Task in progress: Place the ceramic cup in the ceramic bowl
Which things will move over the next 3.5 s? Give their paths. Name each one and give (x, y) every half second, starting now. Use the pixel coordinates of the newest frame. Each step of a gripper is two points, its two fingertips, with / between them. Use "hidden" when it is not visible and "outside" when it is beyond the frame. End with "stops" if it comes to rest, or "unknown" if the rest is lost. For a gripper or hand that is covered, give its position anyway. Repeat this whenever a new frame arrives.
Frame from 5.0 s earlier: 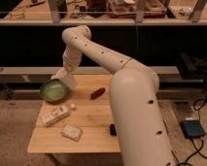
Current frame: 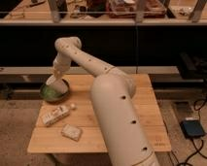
white ceramic cup: (58, 85) (57, 85) (55, 84) (54, 84) (53, 84) (51, 84) (56, 84) (56, 84)
robot's right gripper: (60, 78)/(53, 75) (60, 78)/(53, 75) (60, 78)/(52, 75) (58, 78)/(51, 75) (57, 78)/(49, 75) (55, 78)/(47, 75) (56, 77)/(48, 74) (61, 79)/(44, 72)

